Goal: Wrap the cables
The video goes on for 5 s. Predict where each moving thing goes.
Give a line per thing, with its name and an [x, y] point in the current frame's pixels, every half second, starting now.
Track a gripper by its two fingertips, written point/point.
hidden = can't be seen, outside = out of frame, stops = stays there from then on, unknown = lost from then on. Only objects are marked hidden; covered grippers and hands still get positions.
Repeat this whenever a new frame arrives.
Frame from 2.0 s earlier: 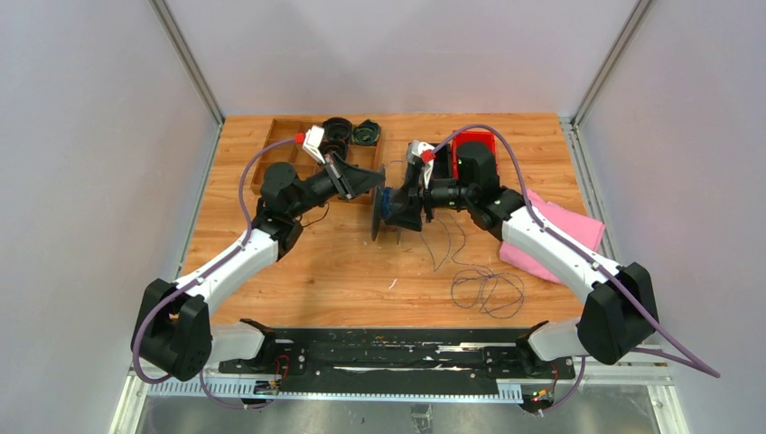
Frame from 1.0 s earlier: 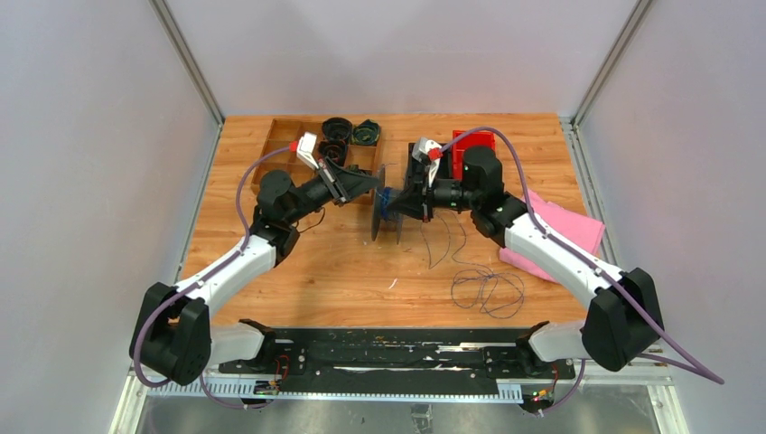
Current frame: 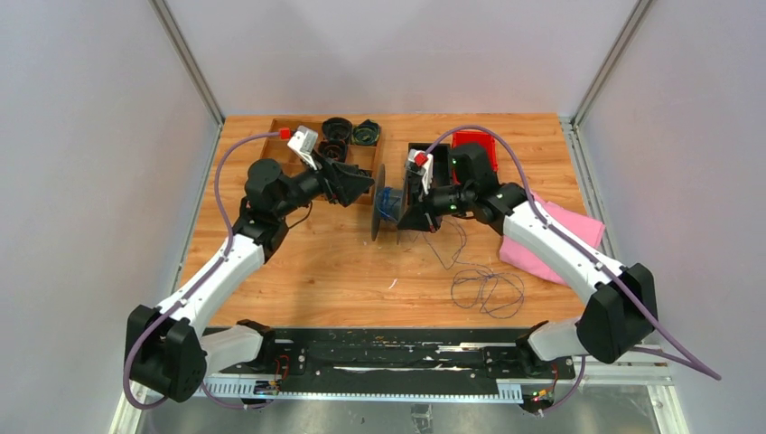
robot's left gripper: [356, 169]/[373, 179] [351, 178]/[372, 189] [350, 180]/[371, 190] [355, 187]/[376, 193] [367, 182]/[381, 185] [375, 191]/[383, 193] [374, 192]/[379, 194] [367, 187]/[382, 192] [372, 193]/[389, 197] [369, 201]/[386, 205] [370, 203]/[384, 207]

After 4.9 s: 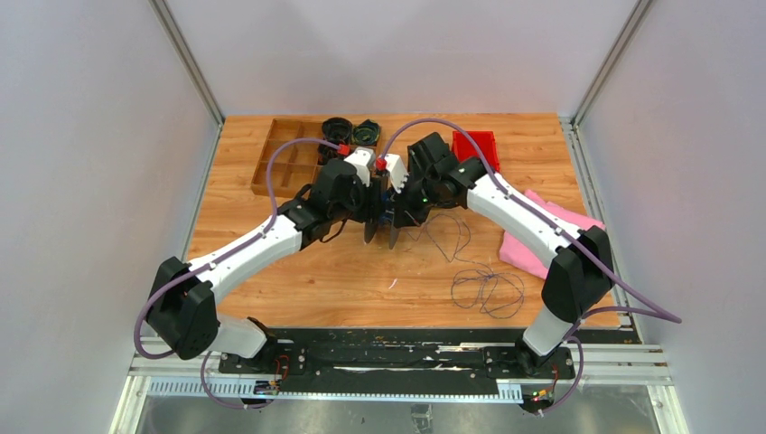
robot's left gripper: [369, 203]/[384, 207] [370, 203]/[382, 206] [370, 204]/[389, 210] [365, 194]/[387, 210] [369, 192]/[384, 222] [367, 187]/[382, 217] [368, 190]/[387, 212] [366, 189]/[387, 207] [369, 184]/[390, 199] [368, 186]/[391, 205] [362, 191]/[384, 216]
robot's right gripper: [395, 226]/[395, 225] [397, 228]/[397, 227] [399, 227]/[400, 226] [397, 228]/[397, 227] [397, 224]/[398, 224] [394, 221]/[395, 221] [391, 220]/[391, 220] [390, 215]/[391, 216] [391, 209]/[391, 209] [388, 217]/[389, 217] [386, 215]/[387, 215]

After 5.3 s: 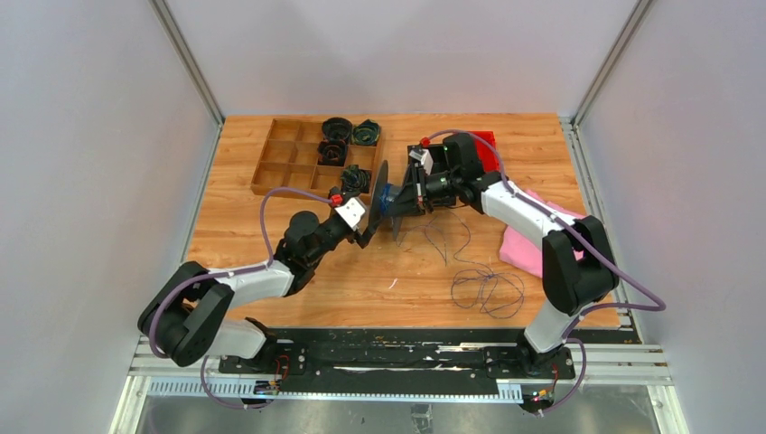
robot's left gripper: [361, 194]/[383, 219] [360, 191]/[383, 215] [359, 194]/[384, 212] [359, 193]/[381, 205] [362, 193]/[382, 204] [367, 193]/[384, 202] [375, 185]/[383, 189] [376, 188]/[377, 188] [373, 201]/[374, 201] [365, 209]/[366, 210] [358, 204]/[371, 214]

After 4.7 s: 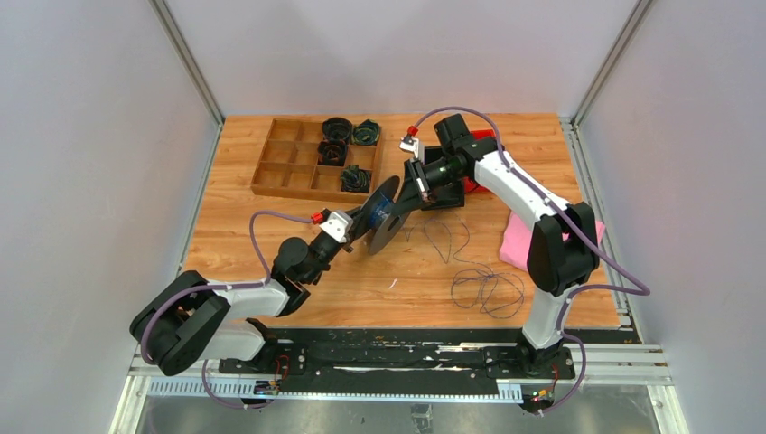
dark grey spool with blue core: [382, 215] [379, 209] [382, 205] [381, 206] [379, 211] [378, 216] [377, 221] [376, 226] [375, 229] stops
robot's left gripper: [362, 208]/[366, 211] [361, 194]/[378, 208] [367, 190]/[385, 205] [360, 188]/[379, 203] [375, 168]/[385, 192] [389, 193]/[388, 217] [392, 211]/[392, 211] [392, 208]/[392, 208] [393, 210]/[393, 210] [390, 203]/[392, 210] [355, 192]/[370, 212]
robot's right gripper: [392, 214]/[393, 214] [390, 215]/[391, 215] [384, 219]/[384, 220] [384, 212]/[384, 212] [399, 206]/[399, 206] [402, 221]/[402, 221] [401, 224]/[401, 223] [407, 214]/[410, 208] [405, 207]/[408, 202] [403, 203]/[403, 203] [398, 197]/[399, 196]

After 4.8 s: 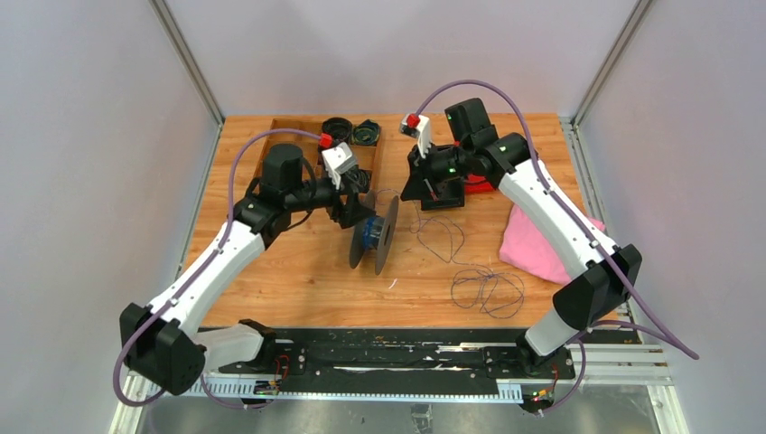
robot's left gripper: [364, 191]/[376, 211] [348, 205]/[368, 219] [355, 205]/[376, 219] [355, 201]/[378, 216] [358, 203]/[376, 215] [359, 205]/[374, 215] [360, 206]/[373, 213] [363, 206]/[371, 211] [365, 208]/[369, 210] stops
robot's right gripper: [401, 198]/[401, 197] [393, 208]/[394, 208] [391, 211]/[392, 211] [390, 214]/[390, 214] [390, 215]/[390, 215] [390, 215]/[390, 214] [389, 215]/[390, 215] [390, 217]/[390, 216] [390, 217]/[390, 216] [389, 217]/[389, 216] [397, 210]/[398, 210]

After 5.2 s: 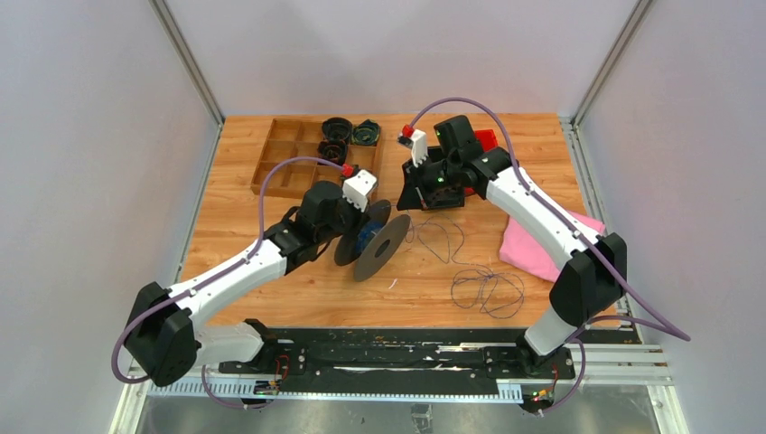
dark grey spool with blue core: [372, 240] [369, 238] [368, 235] [367, 219] [365, 203] [362, 198] [361, 195] [352, 167] [337, 151] [327, 154] [336, 169]
thin blue cable: [473, 273] [473, 273] [473, 273] [472, 272] [472, 271] [472, 270] [472, 270] [469, 272] [460, 275] [451, 278] [448, 276]
robot's left gripper: [369, 215]/[369, 216] [368, 214]/[368, 215] [365, 211]/[365, 211] [361, 199]/[361, 199] [354, 177]/[354, 177] [348, 170]/[348, 170] [347, 168]/[347, 168] [337, 146]/[337, 146] [312, 133]/[313, 132] [303, 134]/[304, 134] [328, 153]/[328, 153]
robot's right gripper: [398, 207]/[399, 207] [405, 211]/[406, 210] [414, 211]/[414, 211] [415, 212]/[416, 211] [412, 209]/[413, 208] [421, 198]/[429, 189] [426, 203]/[436, 191] [427, 220]/[427, 219] [398, 243]/[398, 242] [357, 242]/[357, 242] [354, 217]/[354, 216]

